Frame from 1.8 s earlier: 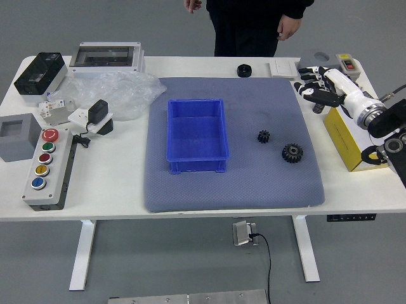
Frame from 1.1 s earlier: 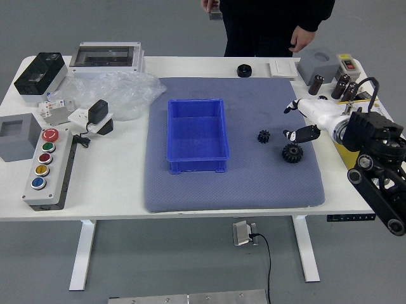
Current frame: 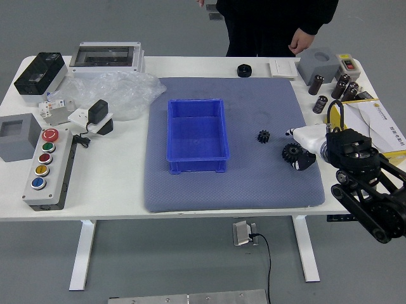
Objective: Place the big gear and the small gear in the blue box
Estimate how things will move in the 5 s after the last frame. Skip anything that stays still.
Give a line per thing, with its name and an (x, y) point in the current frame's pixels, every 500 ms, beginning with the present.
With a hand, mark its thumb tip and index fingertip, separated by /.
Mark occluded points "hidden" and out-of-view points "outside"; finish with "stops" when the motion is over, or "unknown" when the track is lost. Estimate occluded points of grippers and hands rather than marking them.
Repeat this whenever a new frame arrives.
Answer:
big black gear: (292, 153) (292, 153) (292, 153) (292, 152) (292, 138) (256, 111) (221, 107) (203, 130) (199, 145) (198, 149) (198, 149)
white and black robot hand: (293, 165)/(286, 134) (293, 164)/(287, 137) (291, 164)/(288, 141) (290, 162)/(290, 143) (290, 148)/(291, 129) (254, 123)/(254, 101) (220, 120)/(218, 97) (201, 128)/(200, 96) (213, 125)/(217, 90) (236, 121)/(246, 92) (252, 130)/(259, 111)
human hand on the left: (204, 2)/(201, 7) outside outside outside (203, 0)/(200, 3) outside outside outside outside (216, 2)/(212, 6) (213, 3)/(209, 9)
human hand on the right: (292, 47)/(289, 49) (307, 44)/(303, 45) (301, 46)/(301, 49) (299, 46)/(300, 50) (298, 45)/(298, 49) (297, 45)/(298, 49) (293, 46)/(295, 50) stops

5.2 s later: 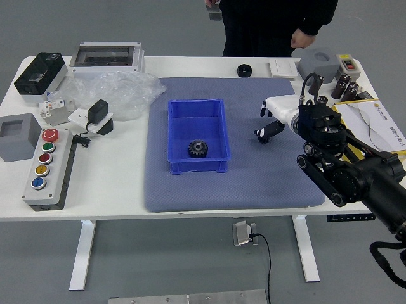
small black gear: (263, 136) (263, 136) (263, 136) (263, 136) (264, 136) (265, 133) (267, 125) (261, 103) (226, 101) (195, 125) (185, 141)
white and black robot hand: (255, 132)/(261, 116) (259, 137)/(265, 123) (262, 141)/(266, 127) (261, 142)/(264, 130) (261, 142)/(265, 130) (263, 140)/(265, 128) (265, 132)/(267, 120) (261, 111)/(262, 97) (226, 105)/(225, 87) (193, 116)/(193, 92) (193, 111)/(199, 71)
human hand on the left: (214, 3)/(211, 8) (221, 5)/(218, 9) (221, 6)/(217, 11) (216, 4)/(211, 9) (208, 1)/(204, 4) (207, 0)/(203, 3) (211, 3)/(205, 7) (209, 5)/(201, 10) (210, 5)/(203, 11) (211, 3)/(204, 9) (201, 5)/(193, 11)
human hand on the right: (292, 45)/(294, 48) (292, 42)/(294, 45) (291, 41)/(293, 44) (286, 45)/(289, 48) (285, 48)/(288, 51) (288, 49)/(290, 52) (289, 49)/(291, 52) (288, 48)/(290, 51) (286, 48)/(289, 51) (284, 47)/(287, 50) (280, 42)/(283, 45)

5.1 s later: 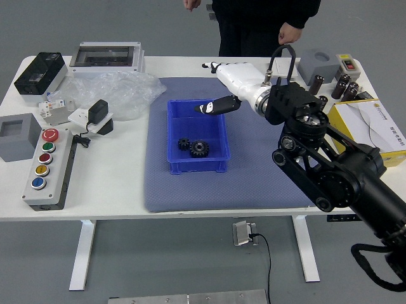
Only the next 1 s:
white and black robot hand: (195, 109)/(202, 66) (259, 71)/(272, 44) (303, 50)/(306, 41)
human hand on the left: (198, 6)/(190, 11) (179, 5)/(176, 10) (228, 60)/(215, 72)
human hand on the right: (279, 41)/(282, 44) (292, 42)/(295, 46) (298, 39)/(301, 44)

